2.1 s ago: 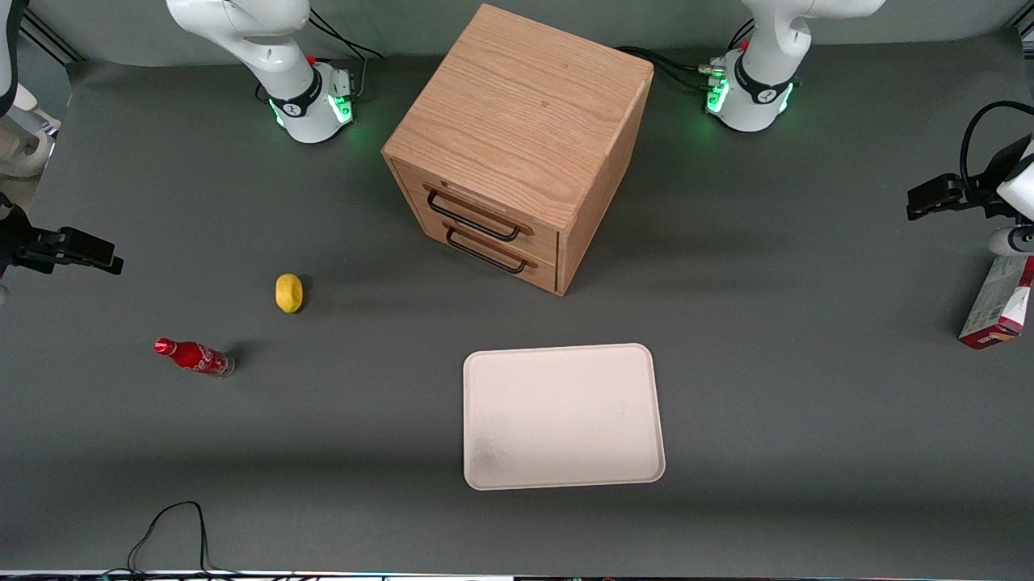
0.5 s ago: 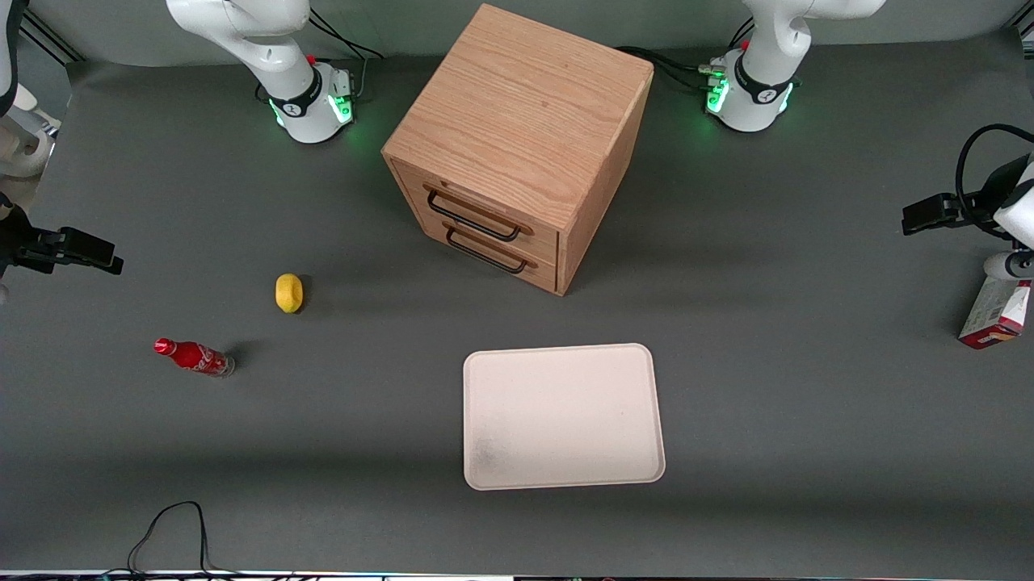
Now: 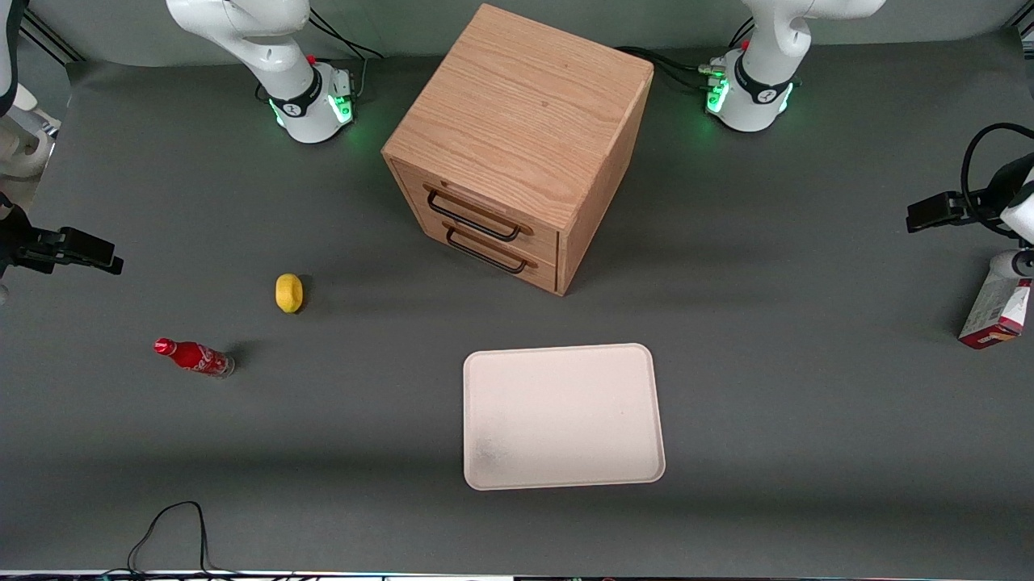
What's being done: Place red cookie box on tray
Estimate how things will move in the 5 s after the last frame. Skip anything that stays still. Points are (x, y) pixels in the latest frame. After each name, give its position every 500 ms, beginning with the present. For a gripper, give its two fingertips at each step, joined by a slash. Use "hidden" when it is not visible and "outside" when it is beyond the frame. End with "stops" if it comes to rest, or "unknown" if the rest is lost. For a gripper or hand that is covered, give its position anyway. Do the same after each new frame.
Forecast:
gripper: (911, 226)/(984, 221) (1029, 203)/outside outside outside outside outside outside (998, 268)/(1032, 301) (993, 272)/(1019, 297) (1005, 284)/(1006, 286) (1026, 286)/(1028, 288)

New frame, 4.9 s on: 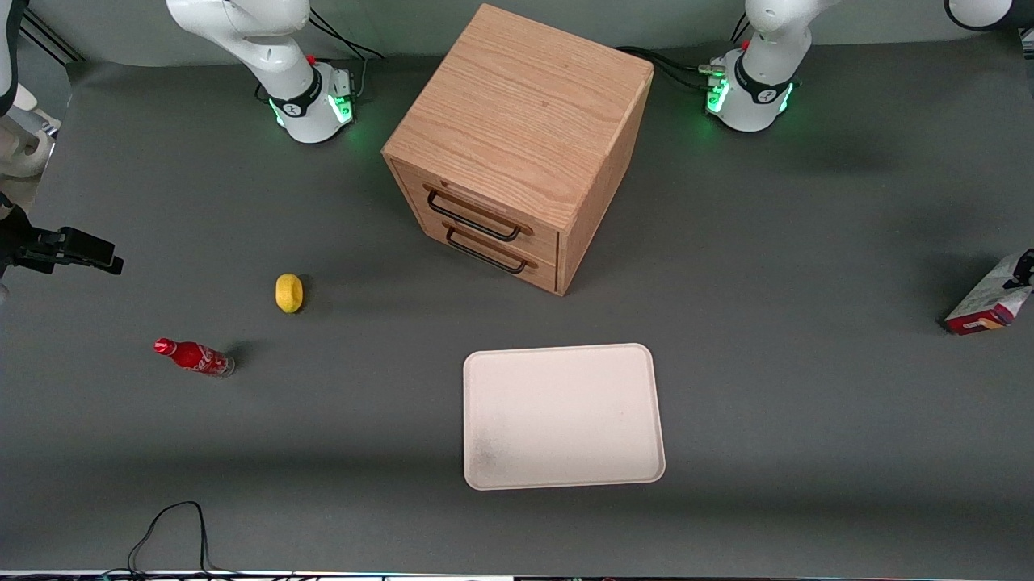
red cookie box: (998, 292) hidden (1032, 271) (898, 288) (736, 329) (668, 367) (643, 395) (644, 403) stops
gripper: (1012, 286)/(1014, 287) outside outside (903, 281)/(906, 282) (729, 322)/(732, 322) (649, 370)/(651, 369) (640, 391)/(643, 391) (638, 399)/(640, 399) (624, 402)/(654, 398) (634, 395)/(682, 390) (759, 325)/(814, 321)

